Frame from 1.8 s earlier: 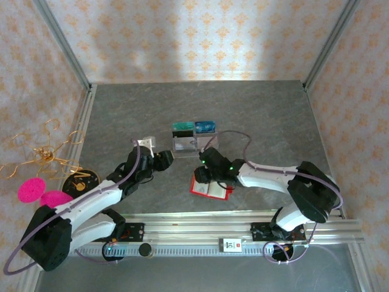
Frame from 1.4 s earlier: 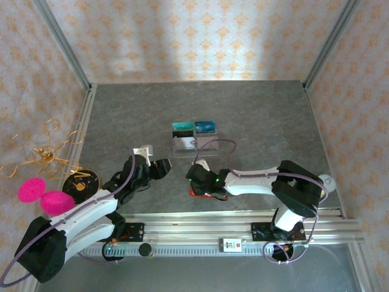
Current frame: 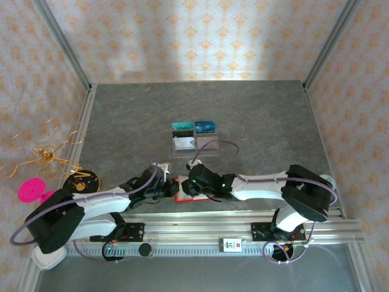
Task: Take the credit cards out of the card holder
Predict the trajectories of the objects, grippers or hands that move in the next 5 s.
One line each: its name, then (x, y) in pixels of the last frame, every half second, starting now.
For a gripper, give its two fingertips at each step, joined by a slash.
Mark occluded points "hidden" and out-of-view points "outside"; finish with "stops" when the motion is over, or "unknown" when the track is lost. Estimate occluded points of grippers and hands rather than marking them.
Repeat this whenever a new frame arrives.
white credit card: (184, 189) (185, 188) (186, 188) (187, 188) (185, 189) (186, 188) (186, 188) (186, 188) (186, 188) (189, 188) (194, 187)
robot's left gripper: (179, 186)/(180, 186) (197, 184)/(198, 184) (199, 185)/(200, 185) (191, 184)/(192, 184) (178, 188)/(178, 188) (179, 187)/(179, 187) stops
robot's right gripper: (184, 184)/(190, 182) (201, 178)/(207, 177) (204, 181)/(206, 180) (205, 188)/(205, 188) (205, 188)/(205, 188) (192, 177)/(197, 176) (192, 183)/(194, 183) (192, 185)/(194, 185) (192, 185)/(194, 185) (193, 185)/(193, 185) (202, 184)/(202, 184)

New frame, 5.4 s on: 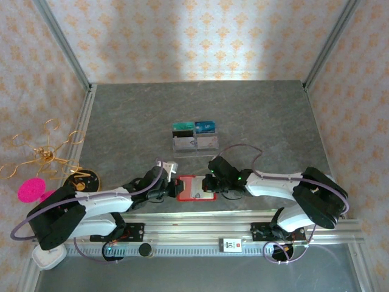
white credit card: (197, 188) (198, 188) (199, 186) (201, 171) (192, 144) (185, 141) stops
robot's left gripper: (184, 184)/(184, 184) (193, 188)/(193, 188) (193, 188)/(193, 188) (191, 181)/(197, 183) (170, 164)/(187, 164) (162, 159)/(181, 158) (155, 155)/(175, 153) (155, 155)/(175, 153) (155, 155)/(175, 153) (155, 156)/(175, 153) (156, 150)/(176, 148)
robot's right gripper: (204, 186)/(204, 186) (203, 186)/(203, 186) (202, 185)/(202, 185) (206, 168)/(206, 168) (198, 142)/(198, 142) (184, 130)/(184, 130) (184, 136)/(184, 136) (186, 136)/(186, 136) (187, 137)/(187, 137) (184, 139)/(184, 133) (178, 134)/(180, 125)

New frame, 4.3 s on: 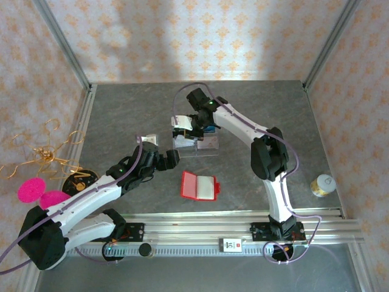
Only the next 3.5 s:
robot's left gripper: (155, 155)/(175, 153) (156, 154)/(176, 152) (154, 144)/(174, 140) (125, 128)/(145, 119) (105, 136)/(126, 129) (104, 141)/(125, 134) stops
robot's right gripper: (186, 137)/(186, 137) (178, 136)/(179, 128) (192, 125)/(203, 116) (232, 121)/(252, 128) (249, 119)/(269, 131) (274, 124)/(295, 137) (270, 133)/(290, 142) (272, 132)/(292, 141)

